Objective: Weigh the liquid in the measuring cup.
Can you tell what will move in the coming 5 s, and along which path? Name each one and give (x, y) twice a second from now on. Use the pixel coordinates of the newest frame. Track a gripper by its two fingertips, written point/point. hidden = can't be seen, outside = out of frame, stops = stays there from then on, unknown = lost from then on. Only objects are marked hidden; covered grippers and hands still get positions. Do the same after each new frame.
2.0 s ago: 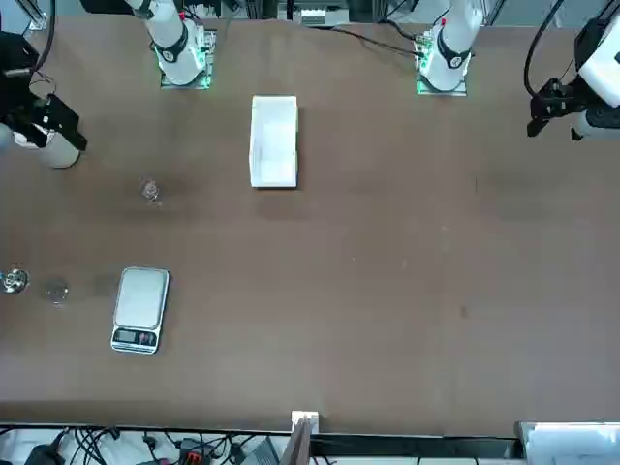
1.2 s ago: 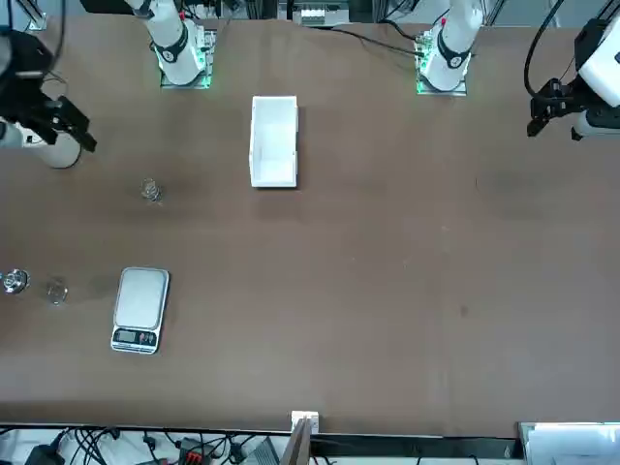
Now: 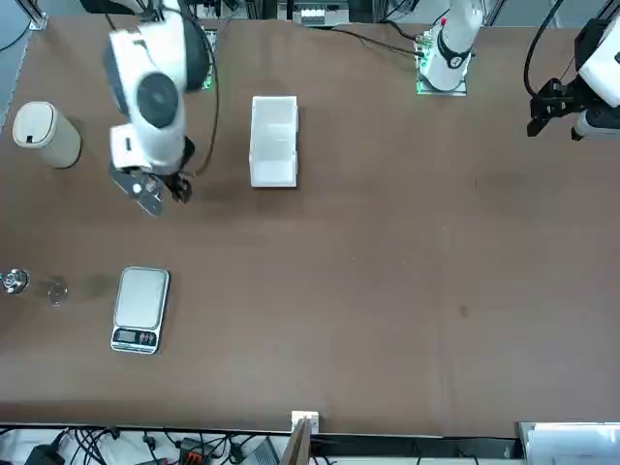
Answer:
left gripper: (184, 201)/(146, 185) (187, 222)/(158, 197) (182, 232)/(162, 198) (174, 236)/(162, 196) (171, 239)/(164, 197) (168, 240)/(166, 198) (165, 237)/(168, 196) (162, 233)/(169, 193) (159, 225)/(167, 189) (154, 216)/(164, 183) (151, 211)/(162, 179)

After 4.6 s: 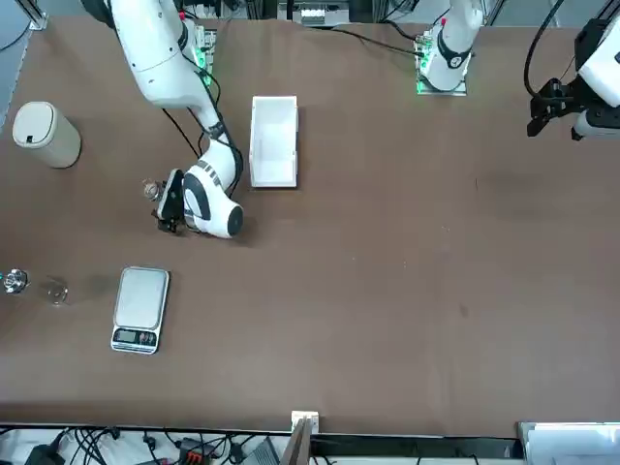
small clear glass measuring cup: (151, 192) (151, 192) (151, 192) (151, 192) (151, 192) (151, 192) (150, 191) (142, 207) (131, 228) (128, 251) (132, 275)
left gripper: (153, 214)/(164, 182) (151, 210)/(162, 179) (149, 206)/(160, 175) (147, 202)/(158, 172) (143, 200)/(156, 171) (142, 199)/(154, 171) (141, 199)/(150, 175) (134, 217)/(141, 192) (125, 241)/(130, 213) (123, 265)/(125, 236) (127, 289)/(126, 262)

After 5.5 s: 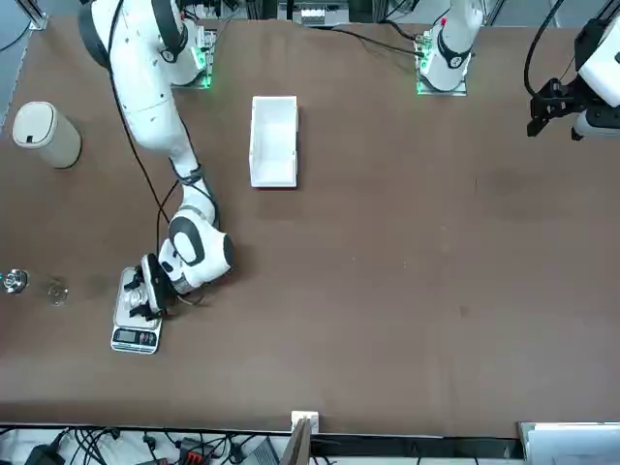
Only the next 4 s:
left gripper: (131, 314)/(126, 287) (137, 317)/(129, 282) (172, 316)/(149, 274) (158, 279)/(128, 247) (143, 241)/(107, 220) (118, 203)/(77, 189) (85, 167)/(42, 158) (63, 136)/(20, 135) (59, 115)/(16, 114)

